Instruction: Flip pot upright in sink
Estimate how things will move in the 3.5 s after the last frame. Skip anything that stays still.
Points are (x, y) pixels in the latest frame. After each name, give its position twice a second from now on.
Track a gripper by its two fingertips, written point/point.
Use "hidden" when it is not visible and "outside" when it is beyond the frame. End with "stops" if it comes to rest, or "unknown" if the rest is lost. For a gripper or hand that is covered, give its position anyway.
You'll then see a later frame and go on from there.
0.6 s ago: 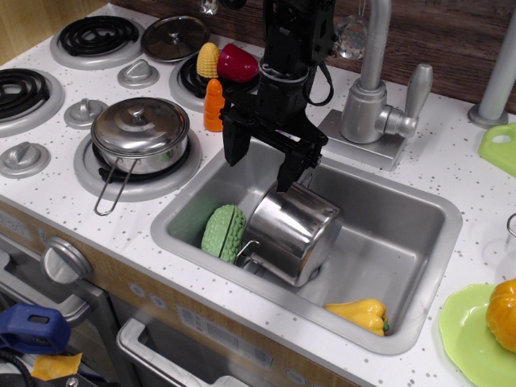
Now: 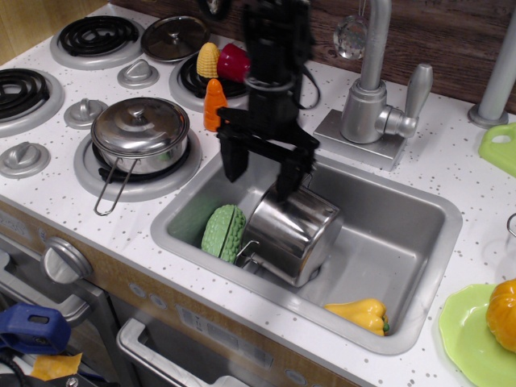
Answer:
stainless steel pot: (291, 233) (291, 233) (292, 232) (292, 232) (290, 232) (298, 236) (306, 240) (314, 244)
black robot gripper: (233, 180)/(282, 199) (239, 191)/(288, 202) (245, 202)/(294, 205) (263, 203)/(308, 197) (272, 206)/(315, 195) (293, 206)/(325, 198) (313, 206)/(335, 201) (333, 206)/(345, 203)

